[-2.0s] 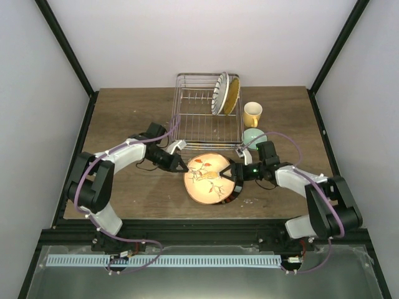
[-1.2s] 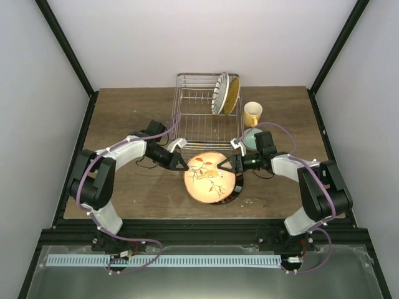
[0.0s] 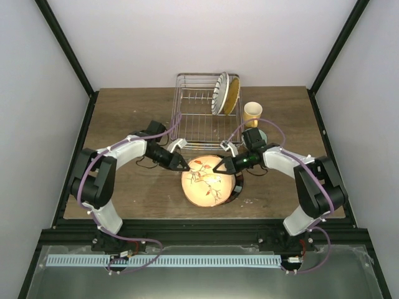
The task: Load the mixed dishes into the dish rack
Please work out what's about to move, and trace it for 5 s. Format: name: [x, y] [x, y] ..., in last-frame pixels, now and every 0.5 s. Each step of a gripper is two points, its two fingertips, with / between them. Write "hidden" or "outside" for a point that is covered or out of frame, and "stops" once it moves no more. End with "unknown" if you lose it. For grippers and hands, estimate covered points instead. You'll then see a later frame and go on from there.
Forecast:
peach plate with bird pattern: [208, 181] [209, 183] [211, 138] [207, 86] [210, 81] [209, 82] hidden hidden hidden [205, 86] hidden
robot's left gripper: [186, 169]/[189, 170] [180, 157]/[186, 160] [152, 134]/[162, 136] [149, 137]/[159, 139] [148, 142]/[159, 143] [154, 146]/[164, 148] [154, 147]/[165, 150] stops
robot's right gripper: [214, 171]/[215, 170] [214, 172]/[216, 171] [218, 131]/[221, 131] [216, 75]/[219, 74] [215, 77]/[218, 77] [214, 76]/[217, 76] [210, 83]/[213, 83] [209, 81]/[212, 81] [207, 81]/[210, 81] [209, 81]/[212, 81] [208, 84]/[211, 84]

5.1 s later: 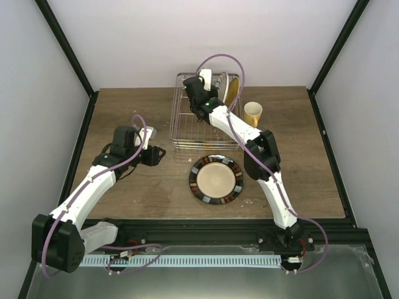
robot's left gripper: [155, 149]/[166, 152] [156, 150]/[166, 153] [157, 150]/[167, 153] [157, 151]/[167, 154] [162, 157]/[173, 160] [177, 169]/[186, 171] [178, 174]/[187, 176] [186, 173]/[194, 175] [187, 172]/[195, 175] [190, 175]/[198, 178] [195, 180]/[198, 181]
robot's right gripper: [208, 86]/[211, 86] [207, 88]/[210, 88] [205, 93]/[210, 94] [200, 96]/[216, 96] [217, 95]/[238, 96] [232, 149]/[252, 149] [231, 179]/[251, 183] [236, 184]/[255, 190] [229, 179]/[247, 184] [231, 177]/[240, 179] [237, 182]/[241, 182]

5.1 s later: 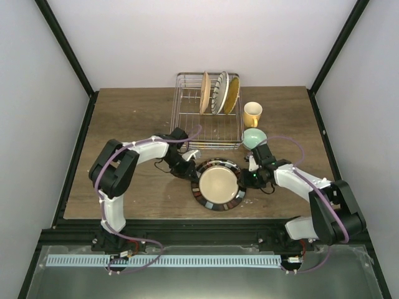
cream plate with dark striped rim: [219, 184] [215, 186] [214, 186] [214, 184] [211, 179] [208, 174] [210, 171] [196, 141] [185, 116] [184, 103] [187, 95]
robot's left gripper: [196, 181]/[197, 181] [193, 185]/[194, 185] [193, 179]/[194, 179] [192, 181]/[193, 181] [191, 180]/[191, 180] [191, 168]/[198, 173] [177, 152]/[188, 160] [155, 133]/[172, 141] [153, 141]/[170, 148] [153, 143]/[170, 150] [155, 145]/[171, 152]
robot's right gripper: [237, 183]/[241, 183] [233, 185]/[237, 185] [224, 183]/[233, 183] [222, 186]/[228, 185] [224, 190]/[226, 189] [223, 173]/[224, 172] [225, 172]/[226, 172] [209, 137]/[211, 137] [191, 109]/[192, 108] [199, 109]/[201, 108] [198, 94]/[200, 93]

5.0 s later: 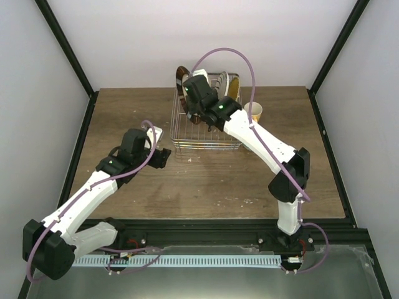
cream plate with dark striped rim: [188, 95] [185, 92] [185, 85] [181, 88] [182, 88] [183, 91] [184, 91] stops
robot's left gripper: [155, 145]/[171, 152] [156, 149]/[172, 156] [157, 152]/[172, 160] [160, 157]/[175, 165] [161, 158]/[176, 166] [162, 159]/[177, 168] [163, 160]/[177, 168] [163, 161]/[178, 169] [163, 161]/[177, 169] [159, 157]/[174, 164] [166, 117]/[184, 124]
robot's right gripper: [198, 94]/[200, 94] [191, 93]/[193, 93] [188, 86]/[190, 86] [184, 90]/[186, 90] [187, 89]/[189, 89] [187, 94]/[189, 94] [187, 94]/[189, 94] [180, 96]/[190, 96] [176, 98]/[191, 97] [198, 94]/[220, 96] [254, 126]/[272, 134]

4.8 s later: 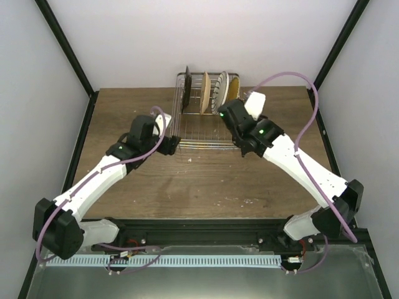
yellow mug: hidden [252, 115] [252, 115] [252, 115] [252, 115] [252, 115] [252, 115] [253, 114] [249, 113] [244, 113] [240, 112]
robot's left gripper: [164, 132]/[180, 139] [168, 105]/[186, 113] [169, 101]/[187, 109] [171, 103]/[188, 111] [171, 101]/[188, 109] [172, 101]/[189, 109] [172, 100]/[189, 108] [175, 101]/[192, 109] [182, 107]/[195, 110] [186, 116]/[196, 114] [188, 115]/[191, 111]
robot's right gripper: [238, 111]/[258, 117] [268, 119]/[283, 128] [258, 120]/[269, 123] [258, 113]/[269, 116] [257, 108]/[268, 111] [256, 111]/[264, 114] [259, 113]/[261, 113] [267, 108]/[269, 108] [267, 106]/[268, 106] [260, 101]/[261, 101] [248, 114]/[248, 115]

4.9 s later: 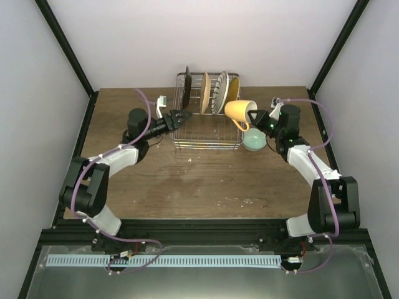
yellow mug: [241, 112] [232, 109] [221, 106] [218, 105] [213, 108] [210, 110] [208, 110] [208, 108] [208, 108] [205, 106] [201, 102]
robot's left gripper: [187, 117]/[191, 113] [196, 115]/[197, 113] [202, 117]/[203, 118] [202, 118]/[204, 121] [203, 118]/[205, 119] [204, 120]/[205, 120] [201, 119]/[202, 119] [201, 118]/[202, 118] [200, 117]/[201, 117] [194, 114]/[195, 114] [192, 110]/[193, 110]
robot's right gripper: [250, 112]/[250, 113] [243, 105]/[243, 105] [227, 108]/[227, 108] [223, 107]/[222, 108] [215, 112]/[215, 113] [215, 113]/[215, 113] [211, 111]/[210, 112] [211, 110]/[211, 111] [208, 112]/[208, 114] [213, 113]/[213, 116] [228, 109]/[229, 112]

